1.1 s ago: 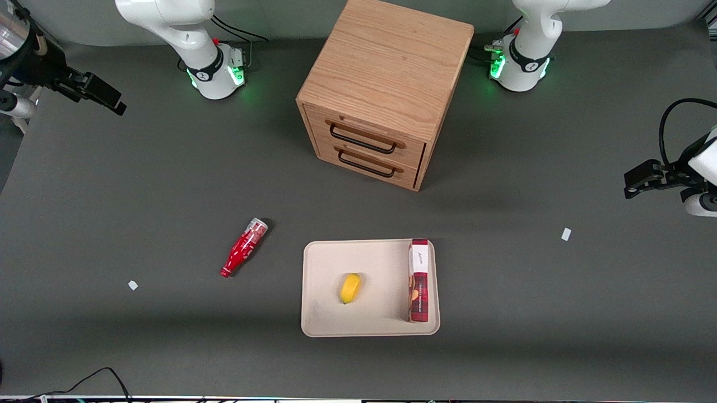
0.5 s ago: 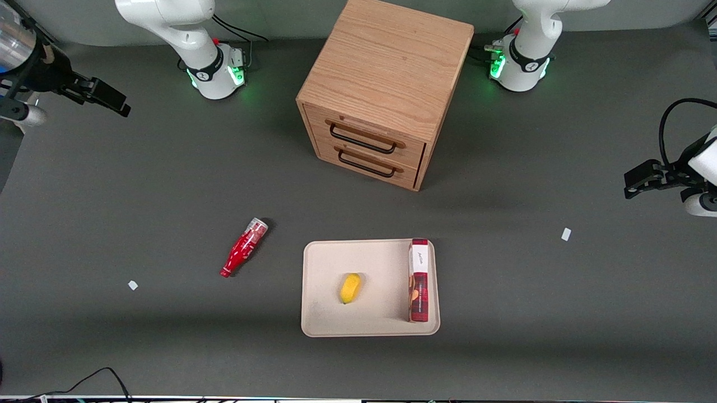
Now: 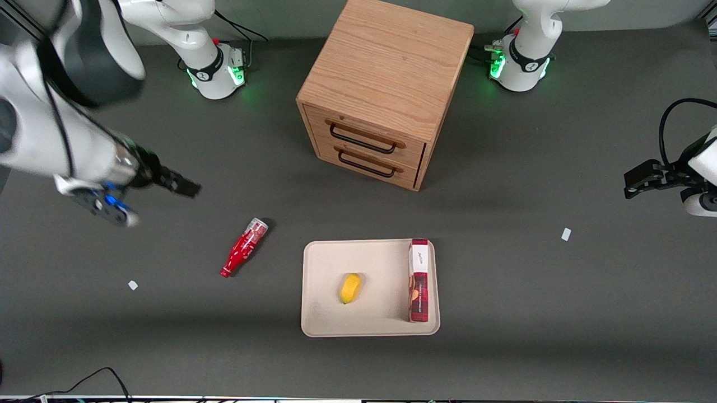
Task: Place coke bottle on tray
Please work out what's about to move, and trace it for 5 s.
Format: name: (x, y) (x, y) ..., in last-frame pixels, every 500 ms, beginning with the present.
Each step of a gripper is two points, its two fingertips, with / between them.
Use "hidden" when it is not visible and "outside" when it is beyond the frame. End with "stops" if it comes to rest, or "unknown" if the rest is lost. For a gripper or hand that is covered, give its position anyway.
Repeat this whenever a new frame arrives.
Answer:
red coke bottle: (245, 246) (245, 246) (245, 246) (239, 246) (220, 242) (256, 260) (303, 284) (316, 291) (325, 292) stops
gripper: (165, 171)/(197, 188) (227, 220)/(249, 240) (241, 230)/(258, 246) (242, 234)/(254, 244) (204, 224)/(222, 231) (259, 241)/(279, 244) (302, 273)/(319, 276) (312, 276)/(327, 280) (304, 275)/(331, 281) (303, 277)/(330, 283) (238, 251)/(273, 260)

